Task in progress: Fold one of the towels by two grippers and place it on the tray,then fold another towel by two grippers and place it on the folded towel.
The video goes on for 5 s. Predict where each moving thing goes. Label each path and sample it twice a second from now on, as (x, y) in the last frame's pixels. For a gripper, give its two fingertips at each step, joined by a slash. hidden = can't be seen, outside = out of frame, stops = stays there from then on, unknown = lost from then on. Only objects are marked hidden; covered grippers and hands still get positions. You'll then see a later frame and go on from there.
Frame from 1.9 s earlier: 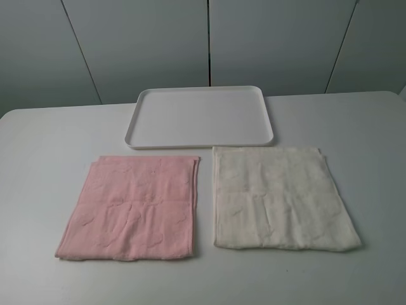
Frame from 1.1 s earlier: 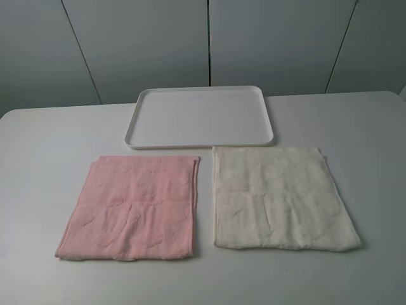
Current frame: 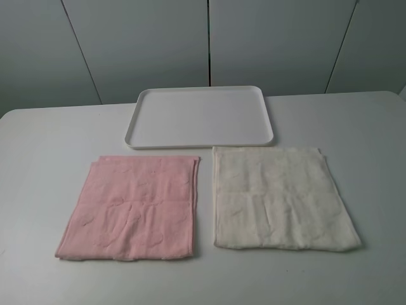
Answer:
left gripper: outside outside outside outside outside (35, 247)/(51, 210) (38, 253)/(54, 216) (43, 265)/(59, 227) (48, 276)/(64, 238) stops
right gripper: outside outside outside outside (314, 154)/(344, 104) (253, 213)/(257, 146) (221, 245)/(216, 177) (212, 256)/(209, 200) (203, 267)/(202, 223) (188, 293)/(196, 250) (181, 300)/(192, 254)

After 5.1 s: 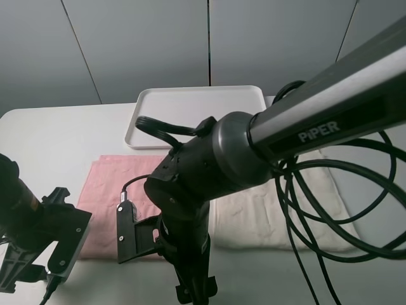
pink towel: (133, 208) (133, 210) (135, 209) (136, 210) (138, 204) (140, 188) (142, 171) (151, 167) (150, 168) stops
left gripper: (49, 278)/(65, 240) (49, 278)/(65, 240) (58, 274)/(72, 237) (66, 261)/(73, 240) (74, 232)/(75, 228) (77, 199)/(78, 196) (81, 167)/(81, 163) (96, 163)/(96, 159) (97, 162)/(97, 158) (97, 161)/(99, 157) (85, 164)/(105, 167)
right gripper: (180, 299)/(191, 253) (178, 271)/(184, 254) (180, 260)/(181, 256) (179, 259)/(180, 255) (180, 242)/(182, 239) (187, 205)/(189, 201) (193, 167)/(196, 164) (198, 148)/(201, 145) (192, 153)/(204, 147) (186, 159)/(207, 149) (178, 166)/(213, 148)

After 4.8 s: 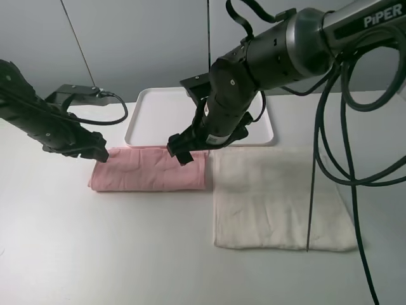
pink towel: (150, 170) (150, 170) (150, 170) (145, 174) (138, 178) (130, 182) (127, 183) (126, 183) (125, 183) (121, 181) (114, 180)
left gripper: (96, 159)/(107, 161) (72, 170)/(102, 174) (71, 179)/(101, 181) (64, 185)/(95, 187) (55, 191)/(88, 192) (46, 198)/(80, 197) (43, 200)/(77, 199) stops
right gripper: (184, 164)/(211, 147) (172, 168)/(214, 148) (172, 168)/(214, 148) (172, 169)/(214, 149) (170, 174)/(211, 159) (168, 179)/(207, 169) (167, 182)/(196, 175) (165, 184)/(182, 179) (164, 185)/(169, 182) (158, 174)/(163, 171) (144, 168)/(149, 164)

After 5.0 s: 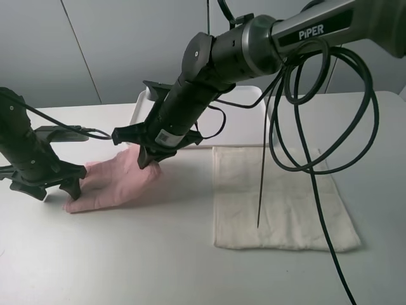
pink towel: (112, 180) (100, 187) (97, 187) (96, 187) (95, 187) (92, 185) (89, 182) (89, 181) (89, 181) (89, 183) (89, 167)
left gripper: (43, 200)/(77, 199) (44, 200)/(77, 199) (45, 200)/(77, 199) (44, 180)/(74, 174) (43, 159)/(72, 148) (50, 144)/(77, 133) (57, 136)/(82, 125) (60, 135)/(83, 122) stops
right gripper: (141, 168)/(146, 165) (103, 181)/(107, 178) (93, 176)/(98, 174) (93, 176)/(98, 174) (93, 177)/(98, 175) (74, 177)/(90, 179) (67, 170)/(95, 176) (107, 157)/(137, 166) (99, 173)/(127, 181) (103, 181)/(117, 185) (106, 163)/(110, 163)

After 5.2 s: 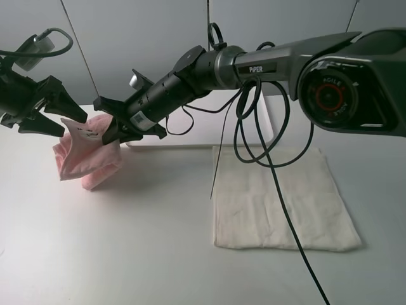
pink towel: (89, 151) (146, 116) (191, 92) (198, 104) stops
left gripper: (63, 135)/(86, 121) (63, 136)/(86, 122) (63, 136)/(86, 122) (63, 137)/(86, 123) (66, 138)/(88, 124) (115, 159)/(128, 150) (168, 185)/(174, 178) (207, 215)/(212, 198) (213, 238)/(219, 216) (220, 266)/(224, 233) (225, 275)/(228, 238)
right gripper: (103, 142)/(108, 142) (159, 110)/(163, 110) (199, 88)/(208, 90) (195, 98)/(221, 109) (227, 90)/(262, 88) (276, 137)/(298, 138) (323, 191)/(328, 186) (355, 231)/(345, 183) (363, 233)/(348, 176) (371, 266)/(356, 208) (369, 270)/(356, 215)

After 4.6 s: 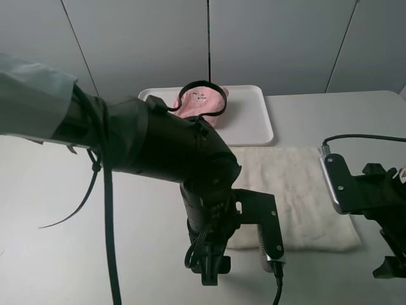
left gripper: (222, 272)/(225, 236) (226, 275)/(228, 239) (228, 278)/(231, 240) (228, 278)/(231, 240) (228, 278)/(231, 240) (228, 277)/(231, 240) (229, 276)/(231, 239) (233, 273)/(234, 236) (235, 271)/(236, 234) (235, 267)/(237, 233) (234, 248)/(235, 242)
right gripper: (374, 275)/(358, 217) (368, 269)/(355, 215) (365, 267)/(352, 215) (366, 279)/(352, 226) (362, 282)/(348, 234) (351, 261)/(344, 236) (343, 245)/(340, 237) stops

